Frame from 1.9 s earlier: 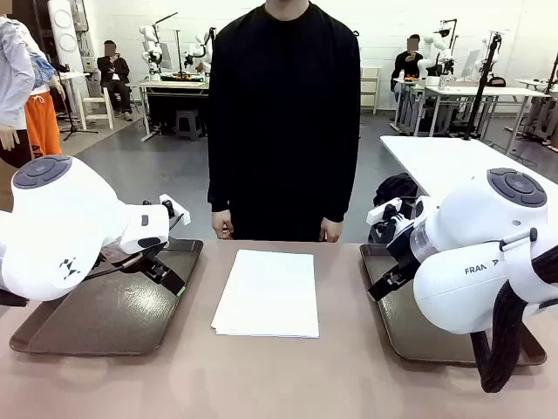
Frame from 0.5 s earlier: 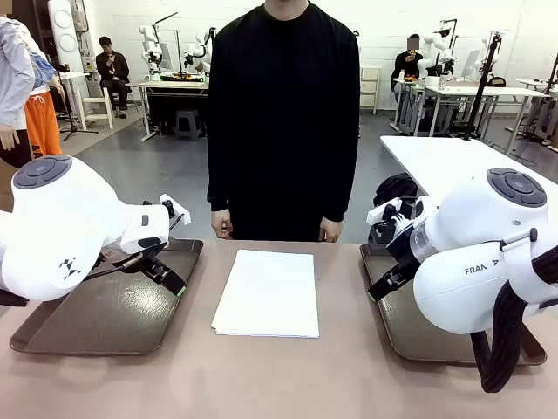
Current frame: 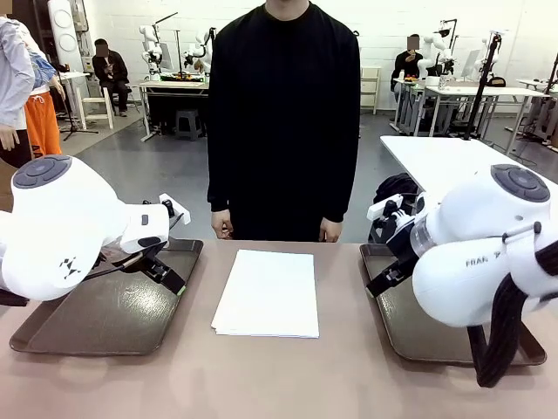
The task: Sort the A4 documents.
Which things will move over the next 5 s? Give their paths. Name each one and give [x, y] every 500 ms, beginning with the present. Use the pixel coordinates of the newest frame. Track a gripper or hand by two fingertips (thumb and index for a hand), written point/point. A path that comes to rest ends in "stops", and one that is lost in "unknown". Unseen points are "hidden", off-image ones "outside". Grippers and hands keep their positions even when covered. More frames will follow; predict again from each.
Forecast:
white A4 sheet: [265, 290] [265, 290] [265, 290] [265, 290] [265, 290] [265, 290] [265, 290] [265, 290] [264, 269] [263, 244] [263, 218]
hand on the left: [232, 231]/[223, 238] [232, 231]/[223, 238] [232, 231]/[223, 238] [232, 231]/[223, 238] [231, 232]/[221, 239] [227, 230]/[218, 237] [239, 207]/[232, 216] [253, 246]/[233, 249] [251, 241]/[230, 244] [244, 219]/[228, 225] [238, 198]/[226, 207]
hand on the right: [320, 239]/[329, 243] [321, 239]/[330, 243] [322, 240]/[330, 243] [322, 240]/[330, 243] [323, 240]/[331, 244] [326, 241]/[335, 244] [322, 228]/[326, 232] [304, 217]/[306, 221] [297, 211]/[302, 216] [294, 207]/[303, 212] [290, 203]/[303, 208]
robot's left gripper: [180, 289]/[152, 269] [140, 245]/[110, 232] [112, 225]/[87, 214] [124, 243]/[100, 231] [133, 249]/[110, 237] [130, 231]/[105, 221] stops
robot's right gripper: [400, 273]/[370, 291] [427, 226]/[401, 234] [437, 207]/[419, 207] [449, 182]/[435, 174] [455, 207]/[444, 213] [454, 225]/[444, 239] [456, 227]/[447, 243] stops

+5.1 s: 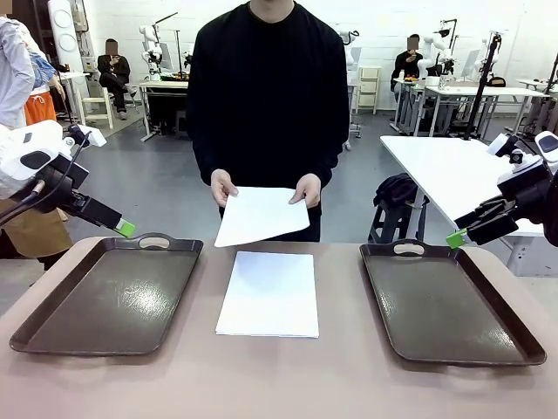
white A4 sheet: [262, 213] [265, 212] [248, 215] [246, 216] [250, 216] [254, 216] [258, 215] [261, 215] [263, 215] stops
hand on the left: [237, 194]/[226, 203] [239, 197]/[228, 204] [224, 198]/[213, 204] [224, 197]/[213, 203] [228, 196]/[217, 202] [232, 194]/[220, 200] [235, 193]/[224, 199] [238, 192]/[227, 198] [240, 193]/[228, 199] stops
hand on the right: [289, 203]/[303, 208] [296, 200]/[307, 207] [373, 226]/[398, 240] [396, 236]/[423, 251] [400, 240]/[427, 255] [401, 240]/[428, 256] [399, 238]/[425, 254] [400, 237]/[425, 253] [402, 237]/[427, 254] stops
robot's right gripper: [457, 226]/[448, 242] [457, 226]/[448, 242] [457, 226]/[448, 242] [457, 226]/[448, 242] [457, 226]/[448, 242] [449, 257]/[433, 269] [435, 315]/[407, 313] [418, 323]/[387, 311] [385, 302]/[356, 279] [344, 263]/[321, 231] [330, 257]/[311, 223]

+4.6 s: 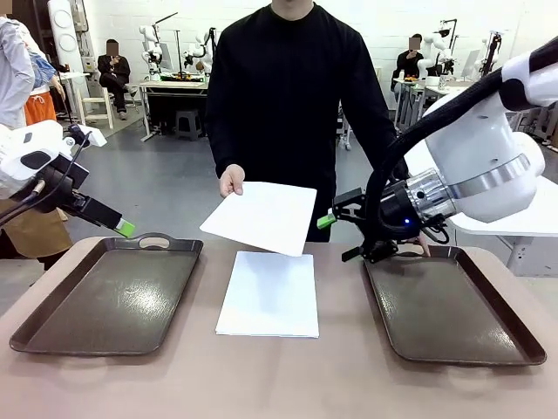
white A4 sheet: [265, 216] [267, 217] [269, 218] [269, 217] [269, 216] [269, 216] [270, 213] [271, 218] [277, 225] [289, 227] [289, 225]
hand on the left: [241, 194]/[229, 200] [243, 195]/[231, 201] [245, 196]/[234, 202] [246, 195]/[235, 201] [247, 195]/[235, 201] [246, 195]/[235, 202] [245, 195]/[234, 201] [240, 198]/[237, 205] [236, 213]/[235, 220] [234, 233]/[228, 238] [233, 233]/[227, 238]
robot's right gripper: [341, 258]/[319, 226] [326, 256]/[309, 222] [315, 243]/[303, 206] [305, 238]/[298, 202] [298, 231]/[293, 198] [294, 216]/[292, 200] [295, 208]/[295, 207] stops

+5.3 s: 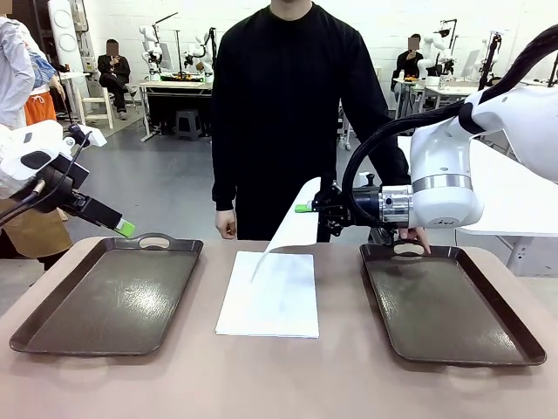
white A4 sheet: [287, 227] [287, 227] [318, 220] [349, 213] [369, 225] [382, 250] [394, 274] [415, 278] [429, 291] stops
hand on the right: [404, 238]/[430, 254] [406, 236]/[432, 251] [407, 235]/[434, 249] [408, 234]/[435, 248] [408, 233]/[434, 246] [406, 231]/[431, 243] [404, 230]/[429, 241] [403, 228]/[429, 240] [403, 228]/[429, 239] [378, 230]/[398, 237] [348, 232]/[360, 235]
robot's right gripper: [296, 211]/[296, 210] [296, 211]/[296, 210] [296, 210]/[296, 210] [350, 190]/[350, 190] [387, 204]/[387, 204] [392, 230]/[392, 230] [404, 256]/[404, 256] [432, 261]/[432, 261] [446, 280]/[446, 279] [449, 277]/[449, 277] [449, 282]/[442, 275]

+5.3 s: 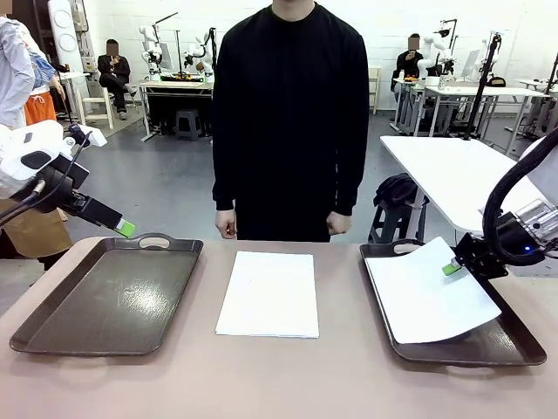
hand on the left: [234, 232]/[228, 238] [234, 231]/[228, 238] [234, 231]/[228, 237] [234, 231]/[228, 237] [234, 231]/[228, 237] [234, 231]/[228, 237] [234, 232]/[228, 237] [235, 233]/[229, 238] [235, 233]/[228, 238] [232, 228]/[226, 233] [230, 217]/[224, 221]
hand on the right: [330, 233]/[337, 233] [330, 234]/[337, 234] [330, 235]/[337, 235] [330, 236]/[337, 235] [330, 236]/[337, 235] [330, 236]/[337, 235] [330, 236]/[337, 235] [330, 236]/[337, 235] [331, 236]/[338, 235] [332, 229]/[339, 231] [331, 212]/[335, 221]
robot's right gripper: [455, 283]/[442, 269] [474, 281]/[450, 262] [478, 279]/[451, 260] [478, 279]/[451, 259] [478, 279]/[451, 259] [478, 279]/[451, 259] [478, 278]/[452, 258] [454, 232]/[440, 230] [431, 207]/[429, 222] [423, 211]/[426, 224] [423, 214]/[423, 224]

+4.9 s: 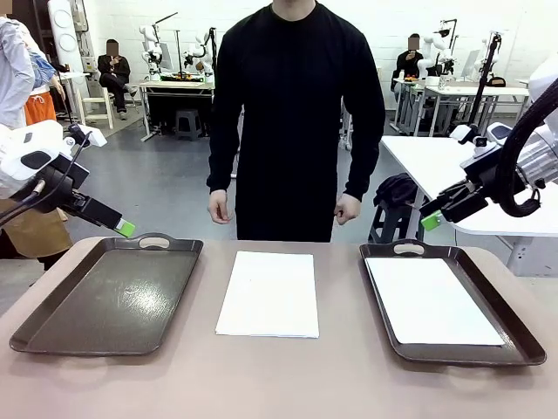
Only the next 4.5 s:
white A4 sheet: [270, 293] [270, 293] [269, 293] [263, 291] [252, 282] [250, 237] [248, 205] [260, 213] [254, 214] [253, 221]
hand on the left: [228, 219]/[221, 223] [238, 207]/[234, 215] [252, 252]/[225, 259] [246, 256]/[227, 259] [235, 250]/[216, 256] [233, 221]/[219, 227] [230, 194]/[219, 202] [233, 199]/[221, 204] [226, 203]/[214, 208] [225, 205]/[214, 209]
hand on the right: [335, 215]/[340, 223] [314, 202]/[314, 212] [297, 227]/[308, 245] [293, 238]/[306, 257] [288, 241]/[299, 258] [281, 223]/[293, 232] [284, 201]/[290, 208] [294, 196]/[303, 204] [366, 222]/[391, 236] [387, 228]/[415, 241]

